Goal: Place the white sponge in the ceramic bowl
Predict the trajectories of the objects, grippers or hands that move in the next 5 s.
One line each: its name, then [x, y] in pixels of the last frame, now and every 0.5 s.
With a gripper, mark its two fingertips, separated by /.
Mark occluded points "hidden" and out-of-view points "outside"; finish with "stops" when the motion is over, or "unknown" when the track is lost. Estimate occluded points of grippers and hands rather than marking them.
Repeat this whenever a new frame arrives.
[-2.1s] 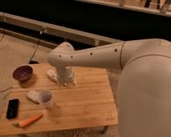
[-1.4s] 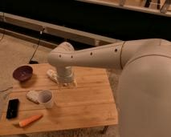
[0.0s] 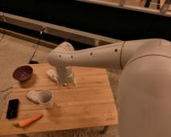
robot's right gripper: [60, 90]/[77, 89] [60, 90]/[77, 89] [60, 89]/[77, 87] [58, 75]/[75, 73] [53, 72]/[71, 67] [53, 72]/[70, 67] [51, 72]/[68, 66] [45, 70]/[58, 59] [43, 69]/[53, 57] [37, 71]/[46, 58] [29, 76]/[37, 62]

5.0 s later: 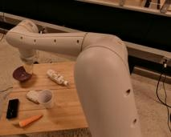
robot's right gripper: [29, 76]/[37, 62] [24, 83]/[32, 69] [24, 90]/[32, 76] [23, 92]/[30, 77] [26, 92]/[32, 79] [27, 95]/[33, 82] [27, 97]/[32, 84] [27, 100]/[32, 87] [29, 101]/[34, 89] [29, 102]/[34, 89] [29, 103]/[33, 90]

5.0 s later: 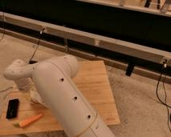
white sponge: [35, 97] [35, 97] [33, 92] [30, 88] [27, 80] [23, 69] [20, 61] [23, 68] [24, 73] [24, 75] [23, 76]
robot's right gripper: [29, 103]/[33, 90] [29, 104]/[34, 91] [31, 100]/[33, 94] [29, 93]/[29, 92] [19, 68]/[20, 67] [16, 58]/[16, 57] [16, 62]/[16, 61] [20, 68]/[20, 67] [22, 73]/[22, 72] [21, 80]/[23, 72] [21, 82]/[23, 71]

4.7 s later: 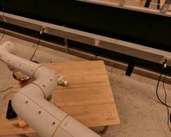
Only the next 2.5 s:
robot's right gripper: [21, 82]/[23, 71] [21, 82]/[23, 71] [21, 80]/[23, 68] [19, 71]/[23, 60] [26, 66]/[30, 55] [25, 67]/[30, 55]

